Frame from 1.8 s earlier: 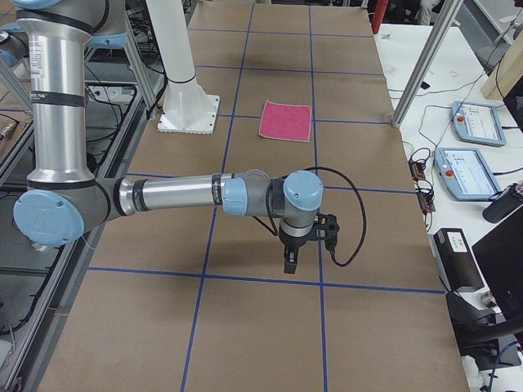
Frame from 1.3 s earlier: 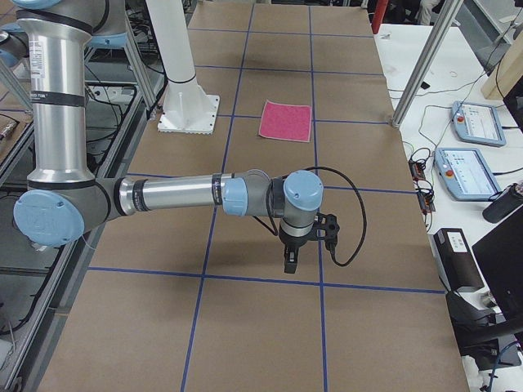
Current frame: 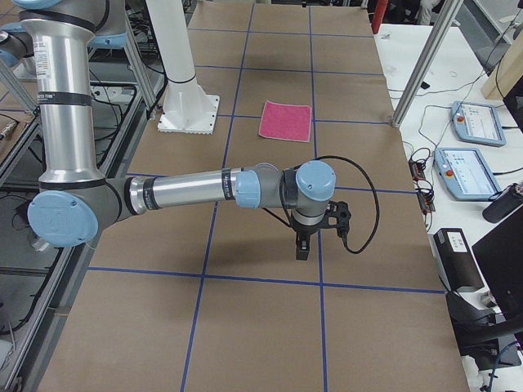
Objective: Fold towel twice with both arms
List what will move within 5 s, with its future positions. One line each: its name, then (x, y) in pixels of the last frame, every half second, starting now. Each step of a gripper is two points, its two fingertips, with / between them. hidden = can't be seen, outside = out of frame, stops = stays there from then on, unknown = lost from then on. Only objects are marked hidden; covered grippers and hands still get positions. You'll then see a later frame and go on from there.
robot's left gripper: outside/(303, 7) (307, 13)/(307, 17) (302, 34)/(306, 39) (293, 58)/(300, 63) (279, 77)/(286, 81) (267, 87)/(273, 92) (267, 95)/(272, 100) (268, 97)/(272, 101) stops
robot's right gripper: (301, 222)/(300, 250) (309, 203)/(310, 231) (321, 182)/(316, 206) (320, 160)/(314, 182) (309, 140)/(302, 160) (298, 124)/(290, 144) (290, 120)/(283, 139) (288, 119)/(281, 138) stops

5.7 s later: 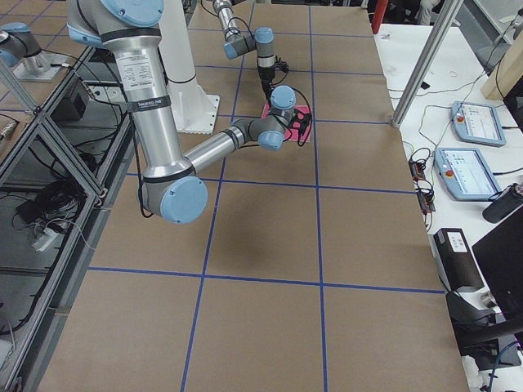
robot's right gripper: (286, 119)/(279, 138) (286, 119)/(278, 138) (286, 119)/(278, 138) (284, 120)/(277, 138) (280, 115)/(274, 133) (273, 114)/(267, 131) (268, 118)/(261, 135) (265, 120)/(258, 136) (263, 124)/(258, 136) (262, 129)/(260, 135) (262, 131)/(260, 135)

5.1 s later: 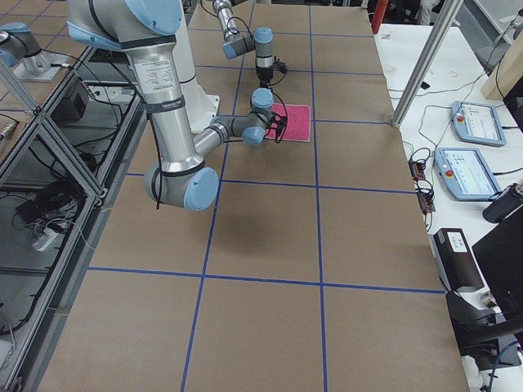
pink and grey towel: (286, 121) (287, 121) (289, 121) (292, 120) (294, 120) stops
robot's left gripper: (266, 101)/(266, 101) (266, 101)/(266, 101) (275, 97)/(275, 97) (283, 93)/(283, 93) (288, 90)/(288, 90) (292, 88)/(292, 88) (293, 91)/(294, 91) (295, 93)/(295, 93) stops
robot's right gripper: (262, 131)/(260, 135) (262, 131)/(262, 131) (269, 126)/(269, 126) (280, 123)/(280, 123) (289, 121)/(289, 121) (295, 122)/(295, 122) (297, 123)/(297, 123) stops

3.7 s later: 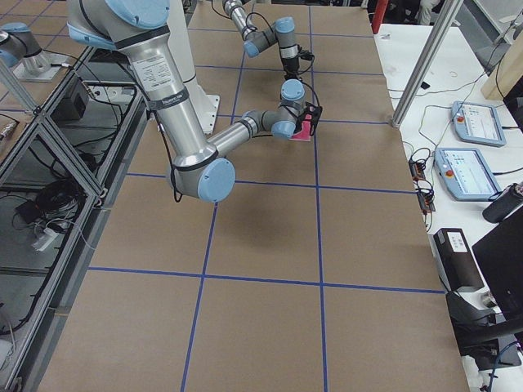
robot's left gripper: (295, 93)/(295, 93) (295, 94)/(296, 94) (296, 94)/(296, 94) (297, 94)/(299, 95) (296, 90)/(304, 93) (297, 89)/(307, 92) (296, 94)/(305, 98) (291, 98)/(301, 101) (291, 101)/(300, 105) (293, 102)/(302, 106) (297, 104)/(306, 108)
robot's right gripper: (299, 124)/(299, 124) (299, 124)/(299, 124) (300, 125)/(300, 125) (301, 124)/(300, 127) (304, 115)/(298, 130) (306, 112)/(298, 129) (310, 112)/(302, 130) (312, 114)/(304, 131) stops

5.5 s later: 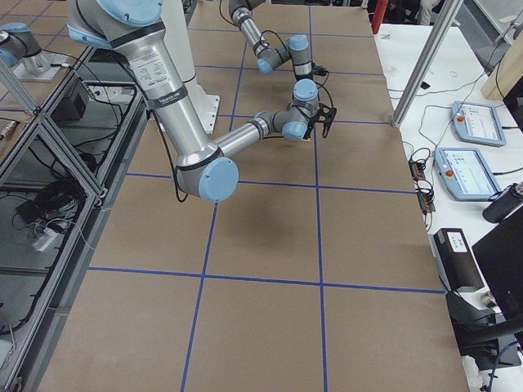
robot's left gripper: (304, 104)/(315, 108) (311, 104)/(322, 107) (322, 97)/(334, 99) (327, 88)/(339, 90) stops
robot's right gripper: (316, 117)/(308, 134) (319, 117)/(311, 135) (319, 116)/(312, 134) (312, 113)/(305, 130) (299, 112)/(292, 129) (297, 117)/(290, 133) (297, 121)/(291, 137) (297, 123)/(291, 139) (299, 122)/(294, 137) (299, 124)/(293, 138) (298, 127)/(293, 139)

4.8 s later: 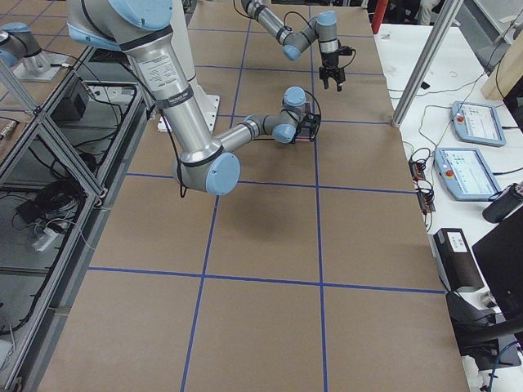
pink and grey towel: (299, 122) (299, 122) (300, 125) (303, 132) (297, 131) (285, 126) (273, 120) (269, 118) stops
robot's left gripper: (326, 87)/(338, 89) (326, 86)/(338, 89) (326, 86)/(338, 88) (327, 86)/(339, 88) (329, 84)/(341, 86) (329, 84)/(341, 86) (330, 83)/(341, 85) (330, 82)/(342, 85) (329, 82)/(341, 84) (323, 78)/(334, 80) (315, 72)/(326, 74)
robot's right gripper: (298, 126)/(292, 140) (296, 130)/(294, 137) (296, 132)/(296, 132) (304, 136)/(304, 136) (298, 134)/(297, 134) (277, 119)/(276, 119) (258, 103)/(258, 103) (256, 96)/(253, 101) (274, 88)/(264, 102) (294, 86)/(284, 102) (307, 85)/(296, 102)

